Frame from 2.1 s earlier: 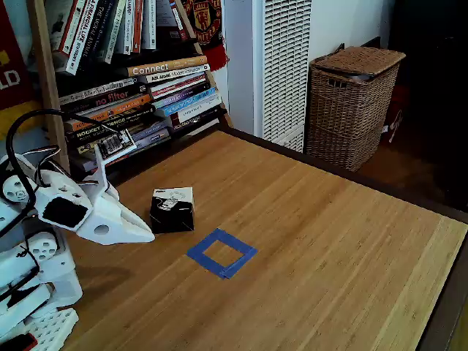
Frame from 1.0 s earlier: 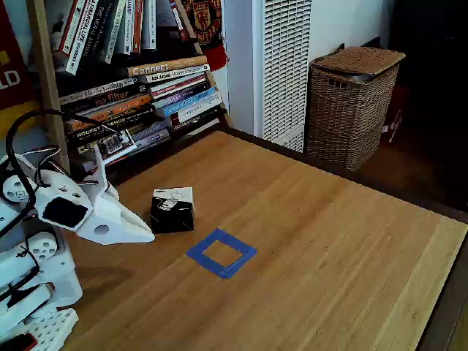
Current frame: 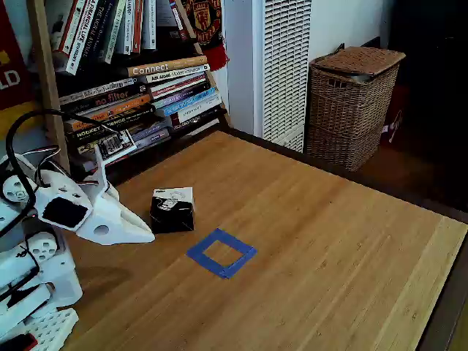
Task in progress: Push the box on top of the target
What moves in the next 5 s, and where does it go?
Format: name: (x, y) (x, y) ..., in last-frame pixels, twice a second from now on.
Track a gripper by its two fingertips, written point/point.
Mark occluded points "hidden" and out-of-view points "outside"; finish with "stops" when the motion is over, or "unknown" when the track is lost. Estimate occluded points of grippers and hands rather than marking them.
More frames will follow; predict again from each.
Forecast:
black and white box: (173, 210) (173, 210) (173, 210) (173, 210) (173, 210) (173, 210) (173, 210) (173, 210) (175, 211) (184, 217) (189, 221)
gripper: (152, 234)/(152, 234) (155, 230)/(155, 230) (155, 217)/(155, 217) (156, 171)/(156, 171) (149, 169)/(149, 169) (146, 179)/(146, 179) (150, 190)/(150, 190) (153, 192)/(153, 192) (158, 202)/(158, 202) (169, 211)/(169, 211) (175, 208)/(175, 208)

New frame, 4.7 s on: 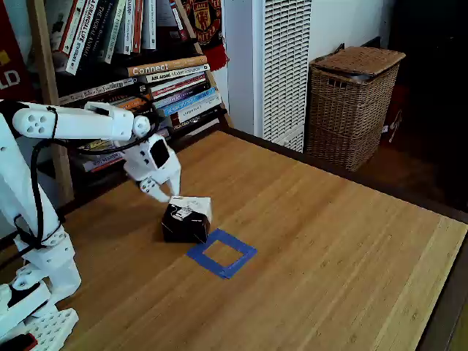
black and white box: (186, 219) (191, 223) (195, 226) (200, 229) (201, 230) (203, 231) (210, 235) (217, 241) (220, 243) stops
gripper: (170, 211)/(170, 211) (181, 207)/(181, 207) (187, 212)/(187, 212) (192, 215)/(192, 215) (194, 211)/(194, 211) (180, 218)/(180, 218) (188, 230)/(188, 230) (197, 234)/(197, 234) (200, 236)/(200, 236) (181, 221)/(181, 221) (193, 199)/(194, 199)

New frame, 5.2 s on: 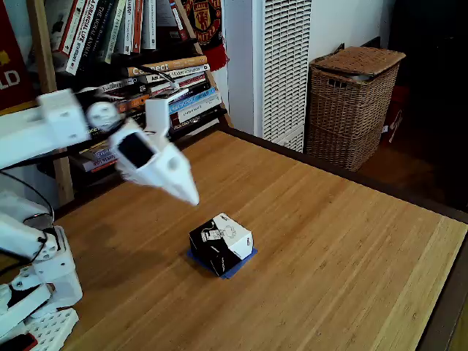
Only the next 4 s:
gripper: (191, 204)/(191, 204) (170, 220)/(170, 220) (162, 218)/(162, 218) (154, 241)/(154, 241) (154, 243)/(154, 243) (154, 240)/(154, 241) stops

